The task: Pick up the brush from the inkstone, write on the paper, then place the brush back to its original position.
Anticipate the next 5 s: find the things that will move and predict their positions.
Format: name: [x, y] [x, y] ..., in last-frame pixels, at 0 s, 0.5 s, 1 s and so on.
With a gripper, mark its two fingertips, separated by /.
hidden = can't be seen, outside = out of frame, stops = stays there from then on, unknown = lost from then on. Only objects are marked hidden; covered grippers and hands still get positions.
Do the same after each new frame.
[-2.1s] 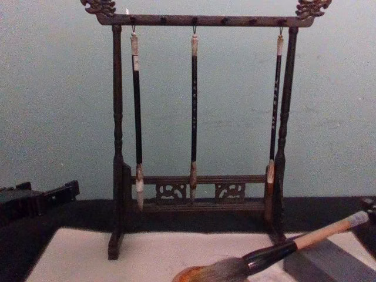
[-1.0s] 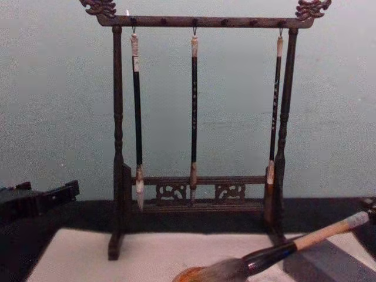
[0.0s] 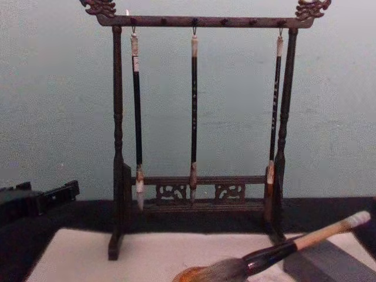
right gripper: outside outside outside [354, 201]/[374, 240] [341, 196]/[352, 240] [336, 200]/[345, 243] [331, 201]/[340, 244] [323, 204]/[334, 245] [324, 208]/[334, 242] [326, 217]/[335, 237] [328, 220]/[336, 236]

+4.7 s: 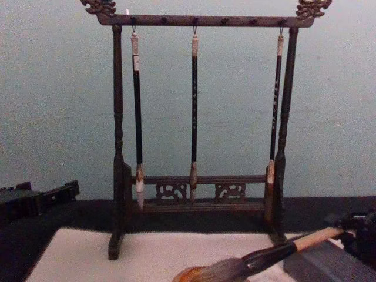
large calligraphy brush with wooden handle: [273, 253] [273, 253] [281, 235] [284, 219] [262, 215] [226, 231] [199, 247] [220, 268] [265, 268] [278, 237] [210, 233]
right gripper: [328, 220]/[336, 236] [328, 220]/[336, 236] [340, 194]/[347, 209] [342, 167]/[350, 182] [304, 144]/[313, 156] [247, 151]/[257, 159] [219, 167]/[228, 174] [242, 197]/[251, 204] [294, 200]/[302, 207] [319, 162]/[327, 171] [248, 155]/[258, 166]

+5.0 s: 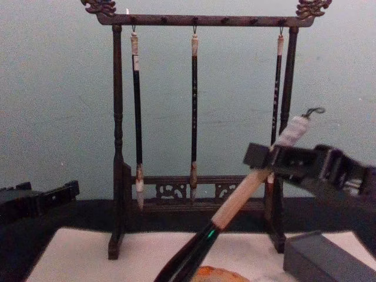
large calligraphy brush with wooden handle: [210, 233] [215, 266] [274, 270] [295, 248] [281, 221] [237, 243] [249, 266] [276, 264] [272, 237] [267, 210] [269, 203]
right gripper: [248, 155]/[258, 166] [247, 194]/[257, 204] [311, 201]/[319, 210] [343, 173]/[351, 184] [338, 139]/[346, 153] [278, 170]/[287, 182] [284, 198]/[293, 208] [315, 196]/[324, 206] [319, 168]/[329, 180] [323, 139]/[333, 154] [326, 136]/[337, 151]

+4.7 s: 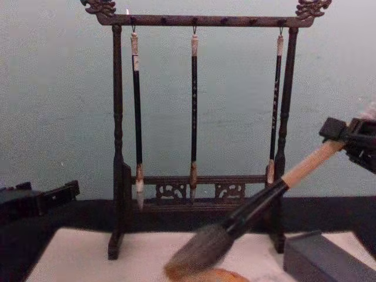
large calligraphy brush with wooden handle: [266, 199] [271, 205] [277, 211] [283, 219] [287, 233] [286, 237] [284, 228] [279, 229] [277, 240] [280, 249] [281, 253]
right gripper: [325, 128]/[335, 143] [327, 141]/[338, 155] [329, 154]/[340, 167] [333, 167]/[342, 180] [338, 184]/[347, 197] [340, 190]/[349, 204] [339, 179]/[348, 194] [334, 179]/[343, 193] [332, 190]/[342, 205] [334, 203]/[344, 218] [335, 208]/[344, 227]

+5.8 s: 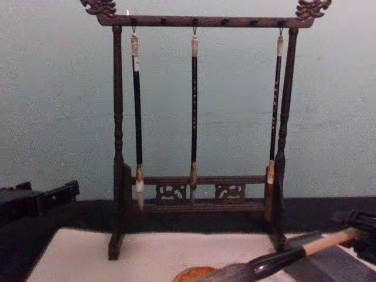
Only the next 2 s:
right gripper: [335, 217]/[345, 241] [339, 213]/[357, 251] [348, 225]/[365, 247] [348, 237]/[374, 259] [318, 240]/[350, 250]

